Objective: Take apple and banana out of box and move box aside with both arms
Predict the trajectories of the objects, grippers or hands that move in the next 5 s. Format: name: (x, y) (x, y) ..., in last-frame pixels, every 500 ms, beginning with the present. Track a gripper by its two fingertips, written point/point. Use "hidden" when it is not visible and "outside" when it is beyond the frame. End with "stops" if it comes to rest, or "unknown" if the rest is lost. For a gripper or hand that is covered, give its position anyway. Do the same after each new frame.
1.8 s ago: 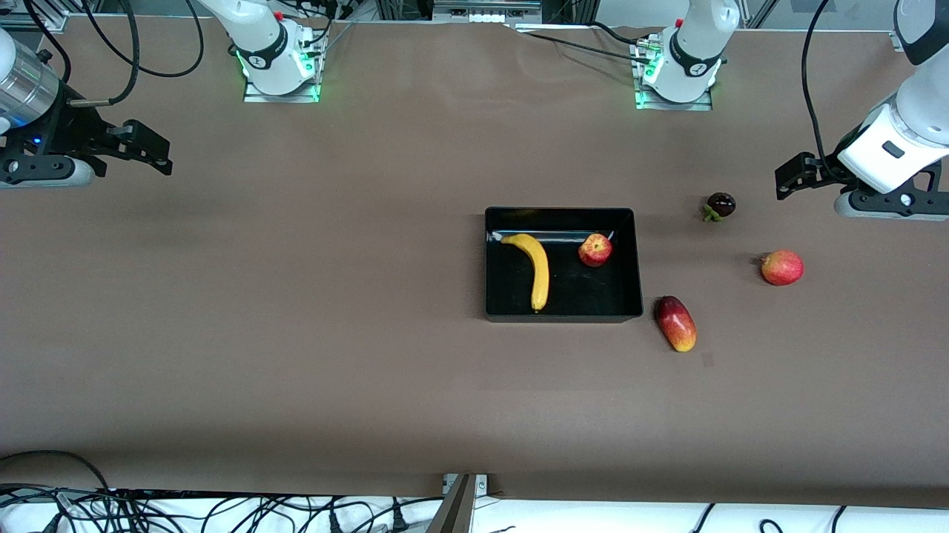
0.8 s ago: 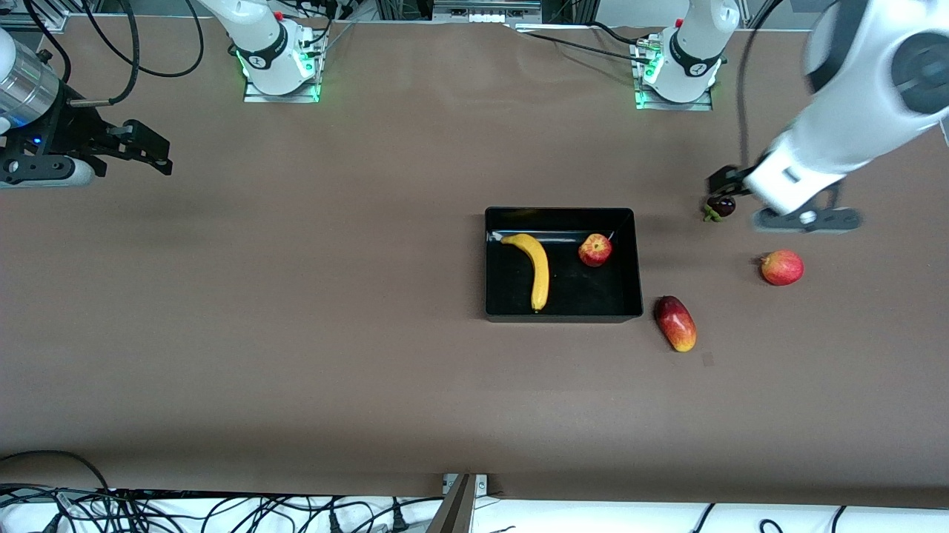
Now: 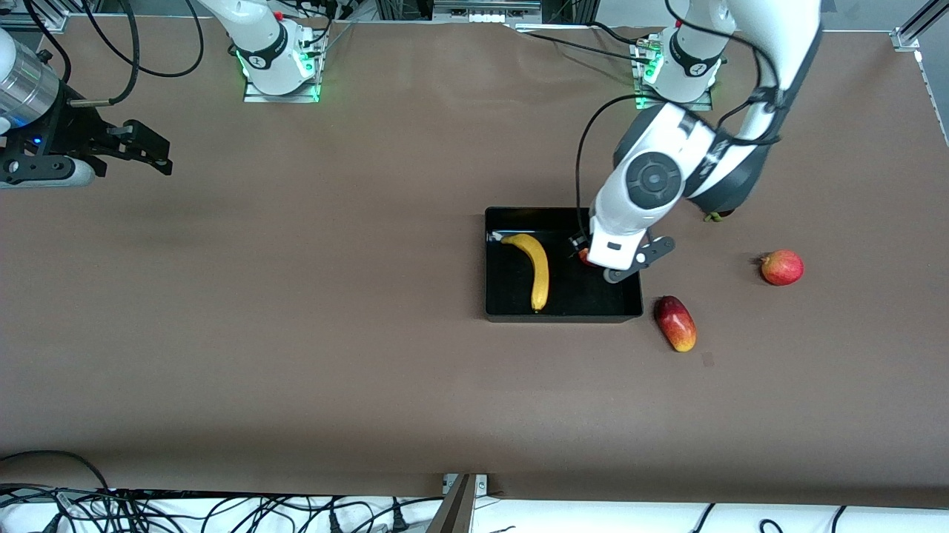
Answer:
small red apple: (595, 250) (595, 250) hidden hidden hidden hidden (721, 273) (714, 279) stops
robot's left gripper: (575, 248)/(612, 226) (577, 251)/(612, 233) (576, 254)/(610, 238) (583, 259)/(607, 247) (605, 252)/(633, 238) (681, 258)/(714, 256) (711, 267)/(741, 274) (699, 273)/(727, 281) (697, 271)/(737, 284) (635, 251)/(680, 265) (531, 250)/(571, 253)

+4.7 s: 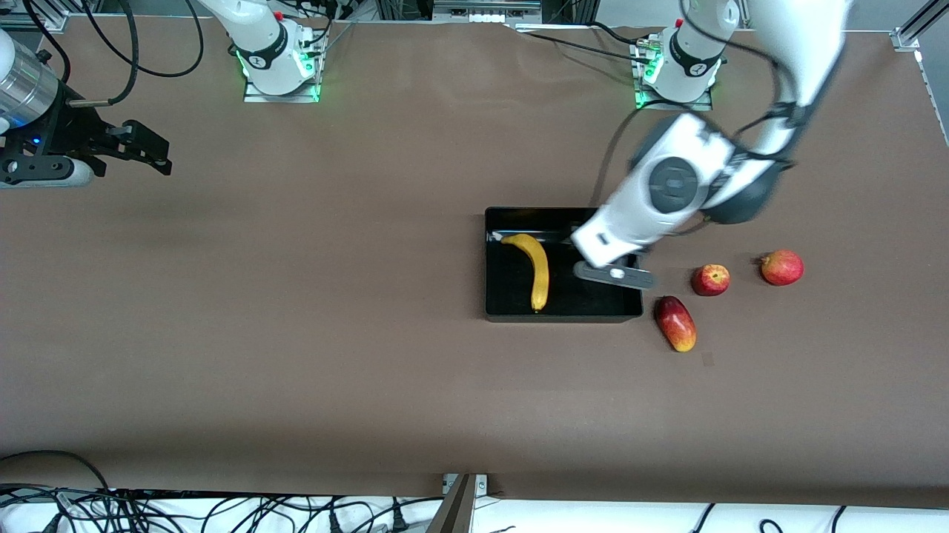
yellow banana: (534, 266) (534, 266) (534, 266) (538, 268) (544, 272) (555, 274) (600, 269) (674, 253) (677, 229) stops
robot's left gripper: (571, 246)/(614, 253) (525, 258)/(564, 259) (527, 265)/(556, 264) (536, 268)/(550, 268) (541, 276)/(554, 275) (551, 274)/(566, 272) (589, 269)/(606, 267) (688, 252)/(705, 255) (680, 228)/(694, 231) (671, 231)/(687, 236) (668, 233)/(704, 244)
robot's right gripper: (106, 173)/(166, 172) (106, 173)/(166, 172) (106, 173)/(166, 172) (105, 173)/(165, 172) (102, 181)/(162, 180) (100, 185)/(161, 183) (109, 190)/(170, 187) (121, 188)/(183, 183) (203, 179)/(260, 167) (258, 194)/(311, 182) (258, 195)/(312, 183)

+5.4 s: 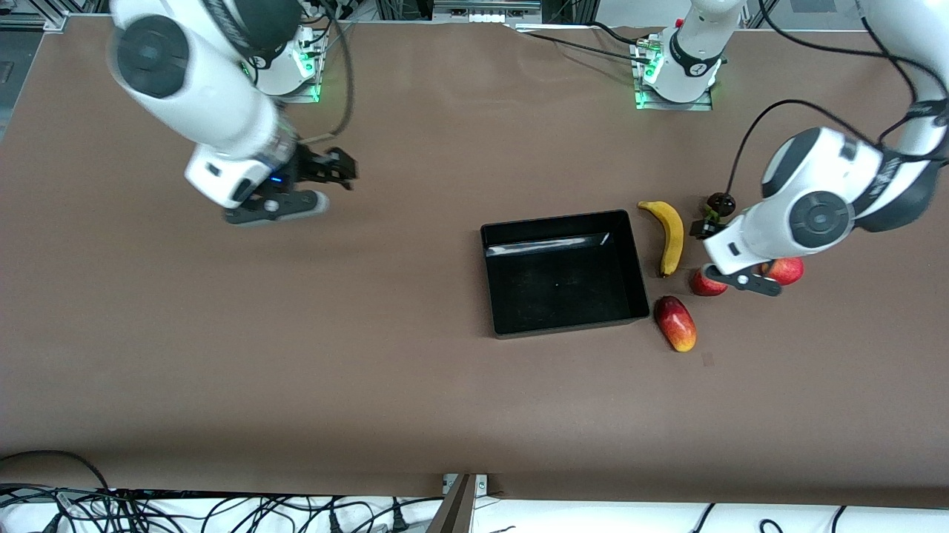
black rectangular box: (565, 274) (565, 274) (565, 274) (565, 274) (540, 285) (453, 293) (324, 285) (288, 272) stops
robot's left gripper: (700, 235)/(744, 247) (754, 249)/(809, 257) (763, 239)/(821, 241) (798, 230)/(858, 224) (786, 211)/(844, 206) (779, 200)/(837, 196) (777, 191)/(836, 194) (771, 189)/(829, 193) stops
robot's right gripper: (293, 197)/(345, 188) (426, 220)/(471, 217) (468, 252)/(508, 244) (473, 256)/(497, 252) (467, 263)/(469, 263) (352, 275)/(355, 275) (228, 262)/(230, 262) (215, 247)/(218, 247) (215, 245)/(225, 245) (155, 236)/(201, 231) (98, 200)/(154, 191)

